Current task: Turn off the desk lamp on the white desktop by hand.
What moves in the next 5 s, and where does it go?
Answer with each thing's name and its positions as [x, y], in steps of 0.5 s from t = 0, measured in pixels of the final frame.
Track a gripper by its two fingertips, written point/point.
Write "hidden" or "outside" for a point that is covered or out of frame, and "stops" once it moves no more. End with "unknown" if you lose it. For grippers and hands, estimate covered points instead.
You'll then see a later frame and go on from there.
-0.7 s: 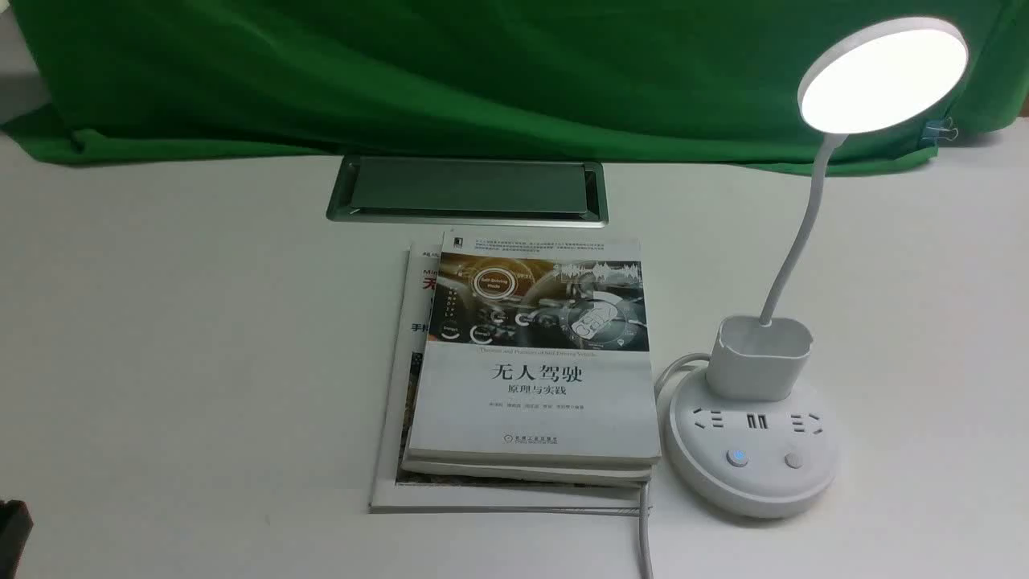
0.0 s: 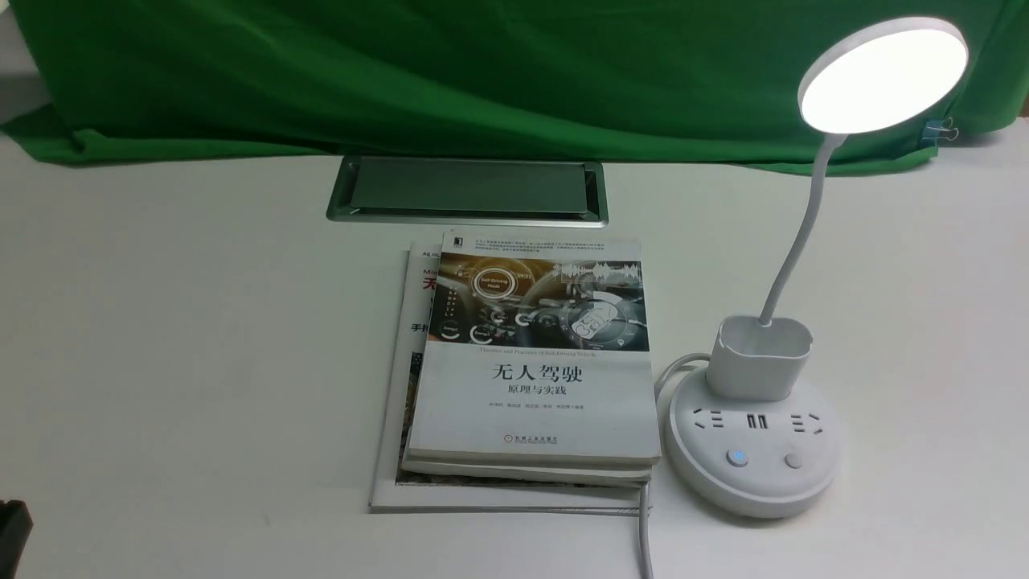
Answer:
robot's right gripper: outside outside outside [918, 475]/[923, 474] [794, 450]/[798, 449] [802, 446]/[806, 445] [793, 463]/[797, 461] [794, 440]/[798, 439] [788, 448]/[792, 447] [792, 439]/[796, 437] [791, 449]/[796, 448]

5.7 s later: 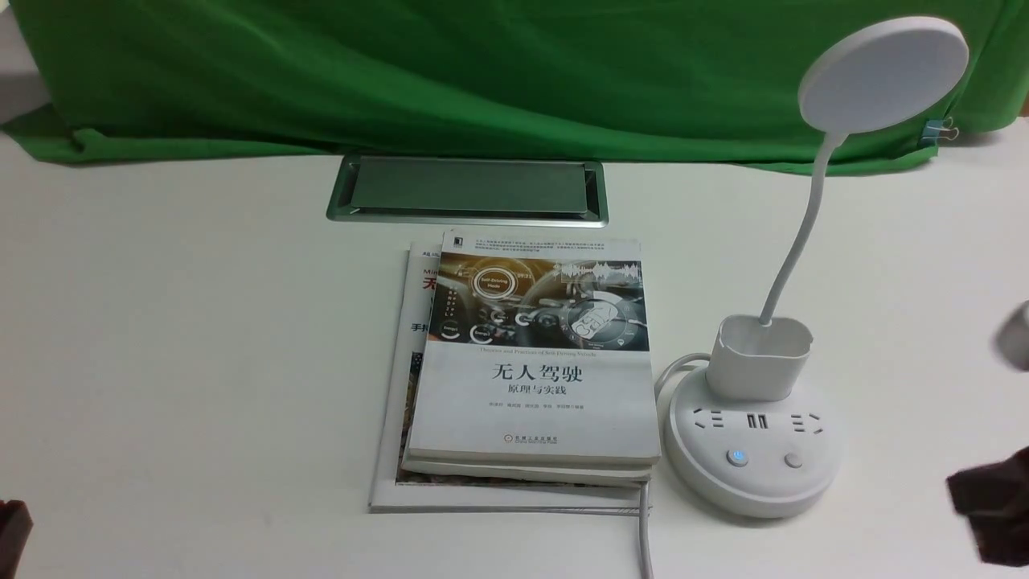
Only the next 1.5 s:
robot's right gripper: [961, 499]/[966, 497] outside outside outside

